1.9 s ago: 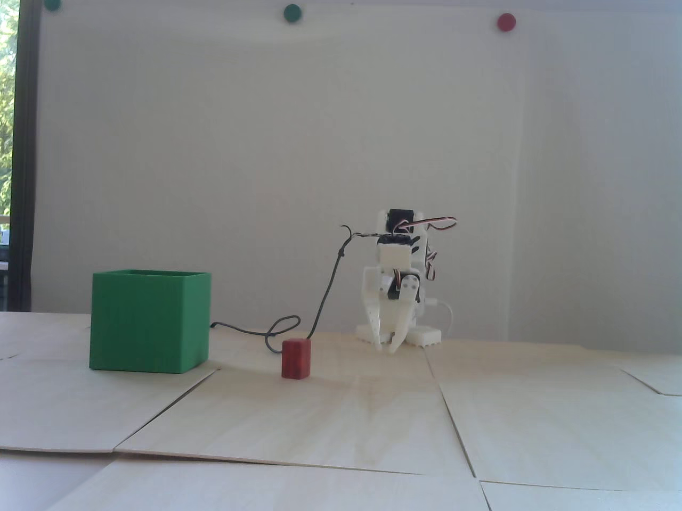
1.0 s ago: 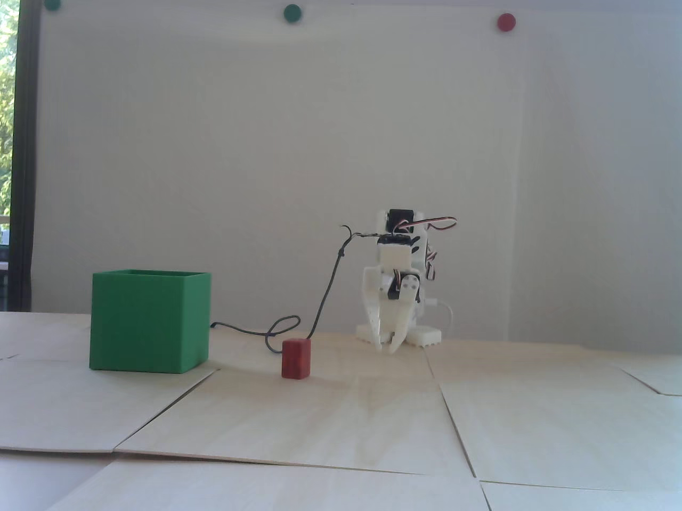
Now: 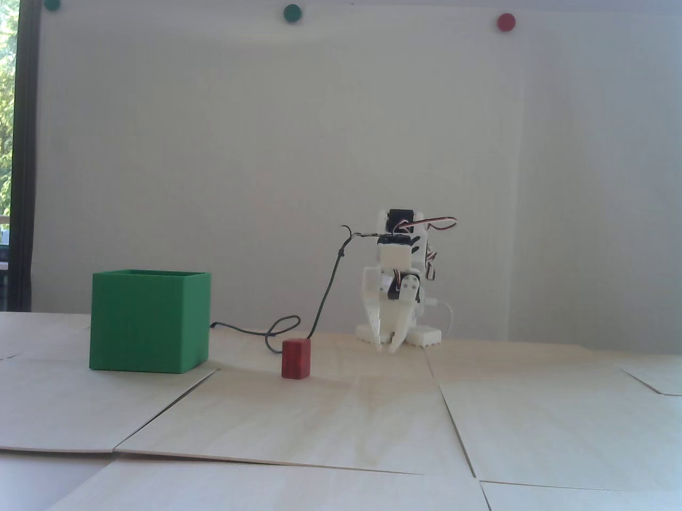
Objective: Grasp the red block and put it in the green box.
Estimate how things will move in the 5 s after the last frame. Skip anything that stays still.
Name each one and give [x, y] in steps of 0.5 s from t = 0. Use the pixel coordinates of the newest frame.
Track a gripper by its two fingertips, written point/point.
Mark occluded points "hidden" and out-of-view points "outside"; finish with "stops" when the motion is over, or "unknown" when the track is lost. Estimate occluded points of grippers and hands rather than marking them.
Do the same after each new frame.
gripper: [384, 347]/[384, 347] [384, 347]/[384, 347] [381, 293]/[382, 293] [362, 251]/[362, 251] [343, 283]/[343, 283] [325, 300]/[325, 300] [321, 315]/[321, 315] [311, 318]/[336, 322] [297, 328]/[326, 335] [290, 352]/[315, 362] [312, 356]/[343, 366]

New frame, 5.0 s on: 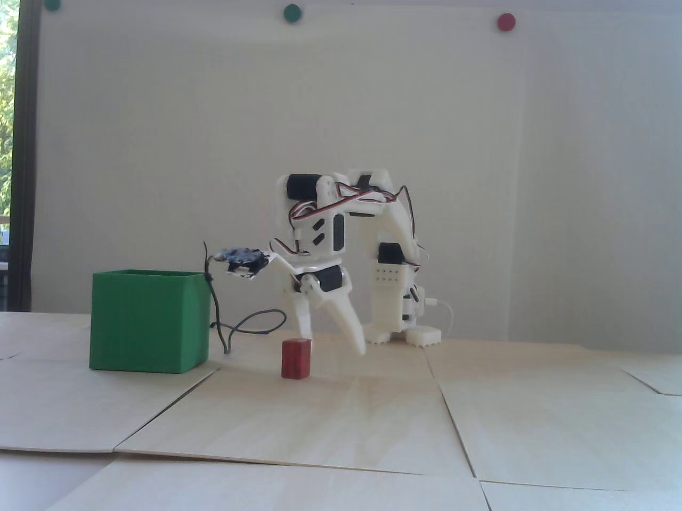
red block: [296, 359] [296, 359] [296, 359] [282, 356] [269, 361] [257, 365] stops
gripper: [312, 356]/[343, 366] [309, 357]/[341, 367] [292, 354]/[320, 364] [292, 355]/[304, 359] [292, 355]/[305, 360] [260, 356]/[270, 362] [227, 355]/[234, 357] [224, 367]/[230, 370] [230, 374]/[232, 375] [232, 373]/[239, 376] [254, 359]/[267, 361]

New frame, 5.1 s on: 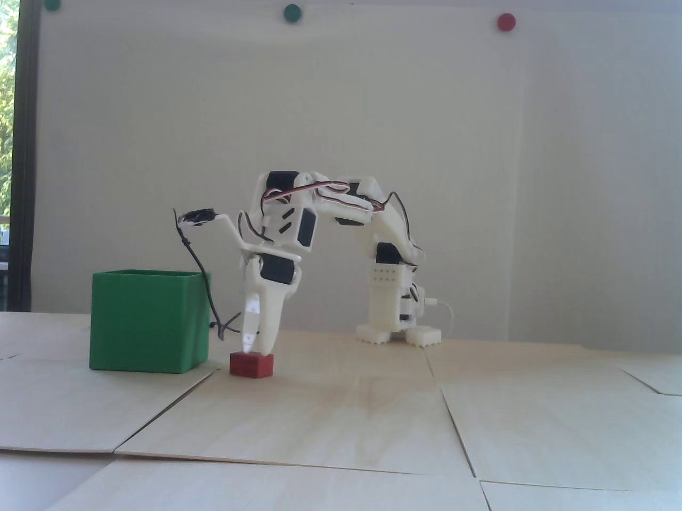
red block: [252, 365] [257, 364] [268, 361] [270, 359] [275, 358] [280, 359] [284, 356] [271, 301] [260, 176] [226, 183] [214, 205]
gripper: [258, 360]/[271, 361] [286, 371]/[305, 378] [284, 350]/[307, 357] [276, 347]/[298, 354] [293, 366]/[316, 375] [294, 370]/[311, 378] [297, 370]/[301, 372] [268, 320]/[271, 320] [258, 174]/[262, 172] [213, 212]/[217, 213] [205, 220]/[209, 220]

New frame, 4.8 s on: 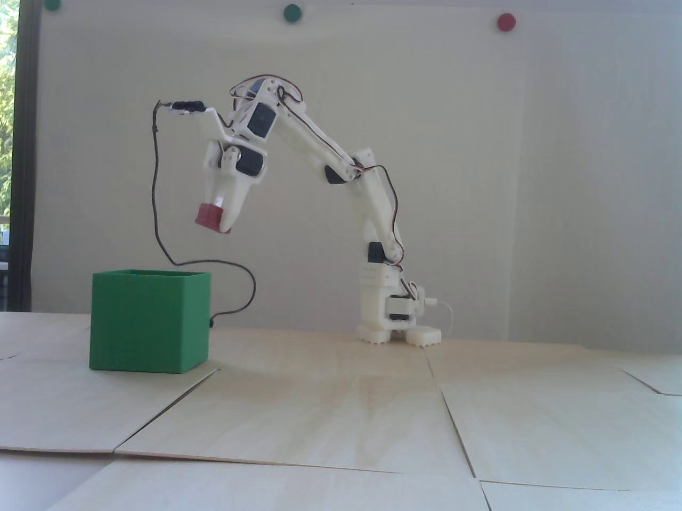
red block: [213, 218] [216, 186] [182, 128] [214, 134] [227, 136] [208, 155] [176, 191] hidden hidden hidden hidden
gripper: [208, 228]/[211, 228] [207, 191]/[211, 191] [173, 128]/[176, 125] [205, 138]/[208, 136] [218, 140]/[221, 138] [203, 168]/[205, 167] [163, 192]/[165, 191] [154, 198]/[158, 196] [199, 173]/[212, 169] [309, 252]/[309, 252] [375, 270]/[375, 270]

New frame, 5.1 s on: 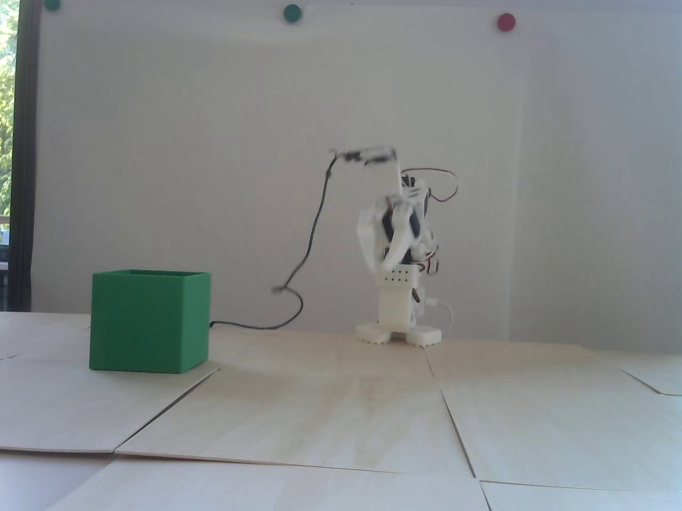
gripper: [379, 255]/[379, 255] [382, 325]/[382, 325] [389, 344]/[389, 344] stops

